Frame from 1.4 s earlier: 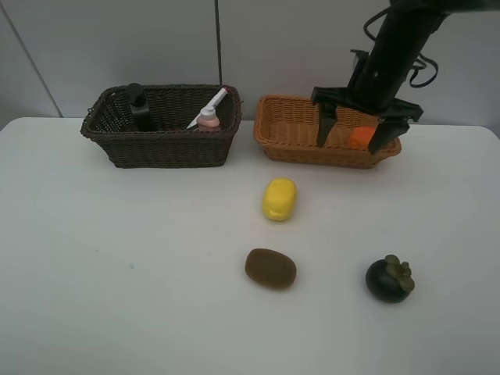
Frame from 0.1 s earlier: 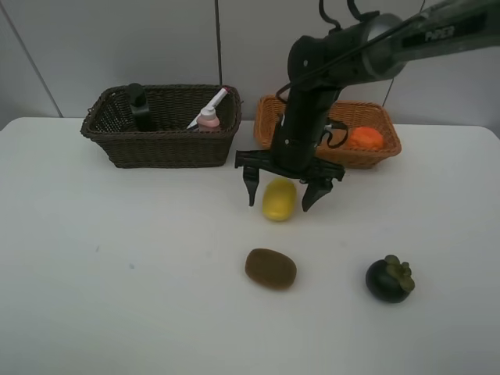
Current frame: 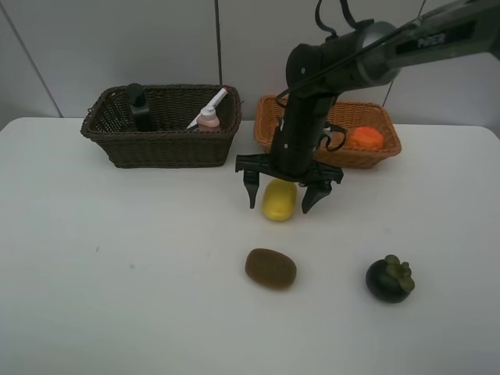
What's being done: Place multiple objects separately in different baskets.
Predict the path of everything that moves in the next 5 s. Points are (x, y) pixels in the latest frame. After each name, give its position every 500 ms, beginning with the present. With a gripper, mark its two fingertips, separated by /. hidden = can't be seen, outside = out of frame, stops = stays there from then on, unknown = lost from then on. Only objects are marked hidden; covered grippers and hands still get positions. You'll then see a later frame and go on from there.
yellow lemon: (279, 198) (295, 176) (311, 154) (327, 131) (334, 120) (334, 127) stops
black robot gripper: (252, 209)/(304, 213) (271, 187)/(316, 191) (289, 166)/(329, 169) (308, 145)/(341, 146) (318, 130)/(349, 131) (328, 145)/(374, 144) (364, 178)/(420, 177) (385, 228)/(450, 231) (381, 267)/(445, 274) (365, 273)/(423, 278) (359, 280)/(414, 285)

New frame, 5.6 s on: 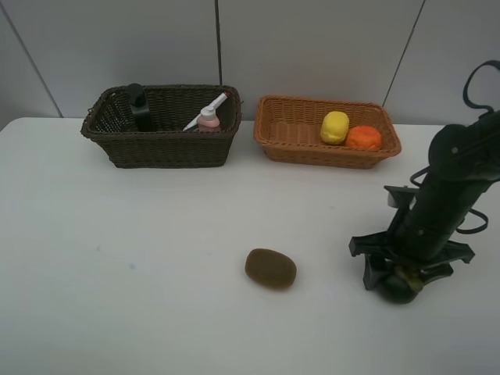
dark mangosteen: (398, 281) (367, 189) (336, 97) (312, 120) (303, 134) (301, 134) (301, 134) hidden hidden hidden (301, 134)
black robot gripper: (369, 289)/(419, 287) (341, 194)/(385, 194) (312, 98)/(351, 102) (300, 110)/(339, 113) (295, 117)/(336, 119) (268, 151)/(309, 136) (245, 245)/(279, 204) (264, 301)/(286, 259) (257, 291)/(280, 254) (264, 293)/(284, 257) (268, 294)/(285, 258)

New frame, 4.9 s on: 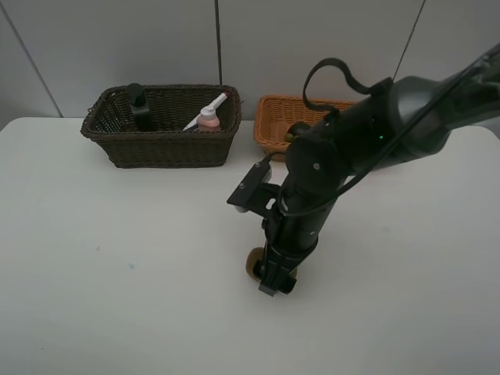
brown kiwi: (271, 267) (271, 266) (273, 266) (282, 263) (286, 140) (337, 122) (336, 126) (332, 131) (329, 135) stops
black robot gripper: (269, 295)/(286, 259) (265, 292)/(283, 257) (261, 292)/(281, 256) (267, 291)/(290, 254) (274, 151)/(296, 133) (327, 128)/(346, 117) (370, 120)/(398, 115) (411, 111)/(449, 112) (446, 105)/(492, 109) outside outside

